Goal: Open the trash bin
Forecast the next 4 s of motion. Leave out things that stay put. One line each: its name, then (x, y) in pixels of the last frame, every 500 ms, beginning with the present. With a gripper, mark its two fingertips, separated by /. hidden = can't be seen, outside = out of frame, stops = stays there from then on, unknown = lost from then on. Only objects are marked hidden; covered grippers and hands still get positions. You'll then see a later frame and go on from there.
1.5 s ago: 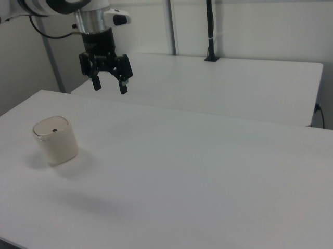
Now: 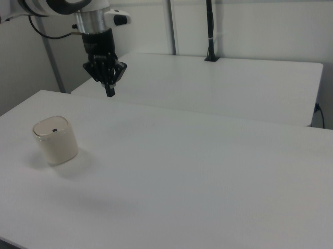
cream trash bin lid: (50, 126) (50, 126) (50, 126) (50, 126) (49, 123) (45, 115) (42, 109) stops
gripper: (112, 96)/(112, 96) (84, 95)/(84, 95) (55, 109)/(55, 109) (54, 126)/(54, 126) (55, 129)/(55, 129) (63, 113)/(62, 113) (95, 98)/(94, 98) (110, 95)/(110, 95) (120, 96)/(107, 95)

